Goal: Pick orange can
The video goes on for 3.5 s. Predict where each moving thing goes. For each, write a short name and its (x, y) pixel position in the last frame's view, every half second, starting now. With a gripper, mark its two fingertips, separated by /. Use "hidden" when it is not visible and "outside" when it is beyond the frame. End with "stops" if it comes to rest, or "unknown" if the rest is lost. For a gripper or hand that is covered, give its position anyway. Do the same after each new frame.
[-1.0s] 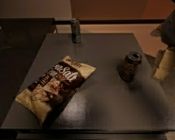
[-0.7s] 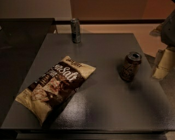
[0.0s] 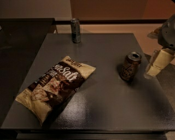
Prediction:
orange LaCroix can: (131, 66) (131, 66) (131, 66) (131, 66) (131, 66) (130, 66) (129, 59) (129, 53)
robot gripper: (148, 77)/(148, 36) (144, 78)/(146, 41) (140, 80)/(143, 46) (137, 81)/(139, 49) (132, 79)/(133, 52) (128, 72)/(131, 57) (127, 64)/(130, 49) (126, 57)/(130, 42)

